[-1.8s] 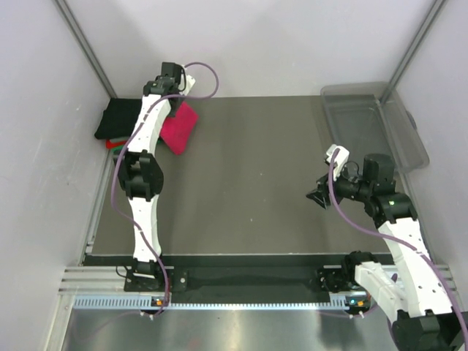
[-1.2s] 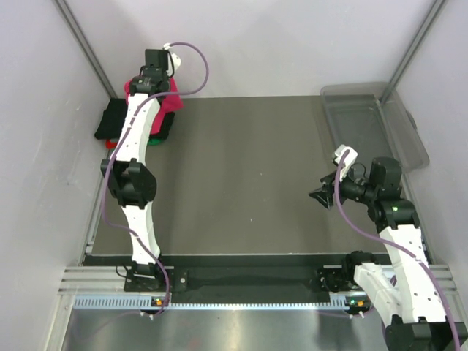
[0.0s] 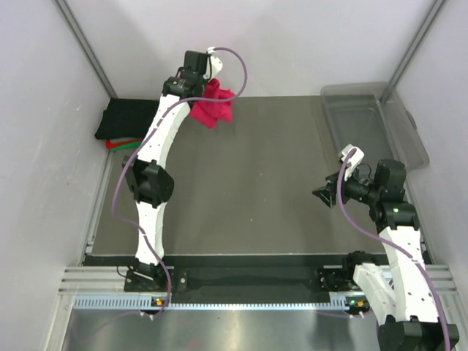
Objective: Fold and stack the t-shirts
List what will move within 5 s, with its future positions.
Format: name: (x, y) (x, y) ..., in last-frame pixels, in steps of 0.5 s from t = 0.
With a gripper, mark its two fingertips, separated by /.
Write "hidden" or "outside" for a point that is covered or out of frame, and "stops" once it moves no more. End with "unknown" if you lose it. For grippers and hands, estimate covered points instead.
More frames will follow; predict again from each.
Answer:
pink t-shirt: (209, 103) (188, 123) (205, 127) (199, 128) (198, 129) (231, 130) (235, 145) (227, 156) (224, 162) (221, 164) (221, 165)
robot's left gripper: (181, 89)/(181, 89) (182, 125)/(183, 126) (203, 120)/(203, 120) (185, 122)/(185, 122) (192, 125)/(193, 125) (230, 132)/(231, 132) (216, 144)/(217, 143) (215, 166)/(215, 166) (210, 173)/(210, 173) stops
robot's right gripper: (314, 189)/(326, 178) (314, 190)/(326, 180) (314, 190)/(326, 179) (313, 190)/(325, 180) (314, 190)/(326, 180) (314, 189)/(326, 180) (314, 189)/(326, 180) (297, 181)/(306, 170) (258, 165)/(263, 151) (243, 174)/(245, 158) (243, 173)/(245, 158)

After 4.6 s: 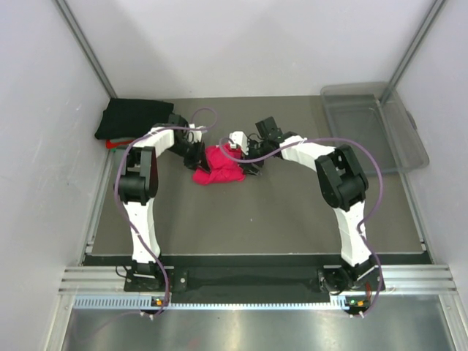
pink t-shirt: (221, 165) (221, 165) (221, 165) (222, 163) (221, 161) (220, 161) (220, 161) (220, 161) (220, 161) (218, 161) (222, 155)
robot's left gripper: (209, 173)/(210, 172) (209, 172)/(210, 172) (209, 172)/(209, 172) (208, 172)/(209, 172) (208, 171)/(208, 171) (202, 166)/(206, 166) (190, 157)/(205, 157) (185, 182)/(198, 176) (193, 183)/(203, 176) (197, 182)/(201, 178) (200, 177)/(200, 177)
robot's right gripper: (242, 173)/(244, 158) (244, 172)/(245, 157) (246, 169)/(247, 154) (244, 165)/(245, 154) (241, 153)/(241, 153) (237, 117)/(244, 107) (252, 136)/(261, 130) (245, 167)/(250, 173) (236, 175)/(241, 181) (235, 175)/(237, 178) (238, 172)/(238, 172)

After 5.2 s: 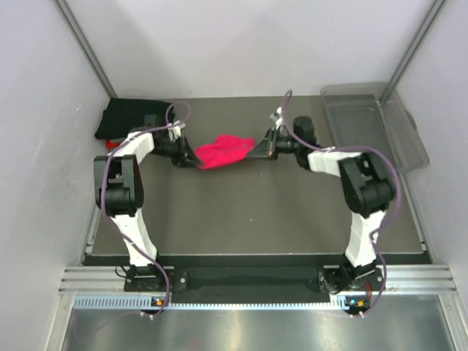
pink t-shirt: (224, 151) (233, 168) (236, 138) (243, 156) (243, 193) (244, 193) (244, 193) (244, 193) (239, 182) (221, 158) (182, 137)
robot's left gripper: (203, 165)/(203, 165) (214, 156)/(214, 156) (217, 126)/(217, 126) (221, 160)/(221, 160) (205, 202)/(219, 199) (199, 199)/(214, 192) (211, 196)/(219, 188) (225, 197)/(230, 192) (226, 176)/(226, 176) (206, 151)/(206, 151) (169, 127)/(169, 127)
robot's right gripper: (247, 154)/(247, 154) (258, 165)/(258, 165) (261, 129)/(261, 129) (267, 153)/(267, 153) (270, 206)/(273, 205) (264, 187)/(266, 184) (258, 193)/(261, 192) (255, 191)/(258, 189) (264, 187)/(267, 183) (283, 185)/(286, 178) (286, 191)/(290, 184)

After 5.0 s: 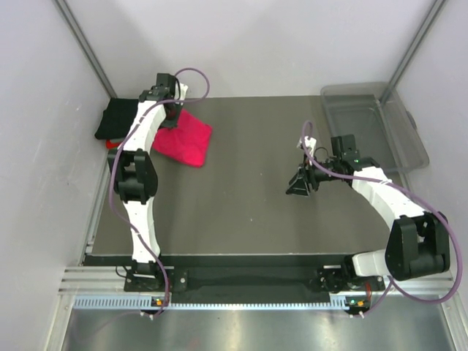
pink t-shirt: (183, 138) (176, 124) (171, 117) (163, 110) (151, 103) (144, 104) (139, 107) (137, 105) (136, 106) (138, 110) (139, 110)
robot's left gripper: (170, 129)/(170, 129) (162, 111)/(162, 111) (155, 103)/(155, 103) (152, 96)/(152, 96) (142, 89)/(142, 89) (127, 98)/(127, 98) (118, 108)/(118, 108) (116, 105)/(116, 105) (105, 101)/(120, 107) (127, 93)/(146, 100) (147, 109)/(162, 114)

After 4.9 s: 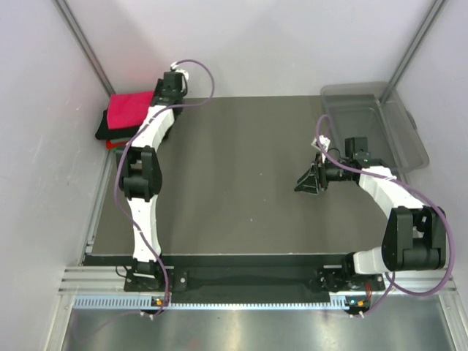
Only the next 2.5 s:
robot's left gripper: (153, 103)/(166, 108) (154, 117)/(154, 117) (144, 120)/(157, 123) (141, 111)/(163, 117) (132, 126)/(146, 127) (133, 117)/(158, 120)

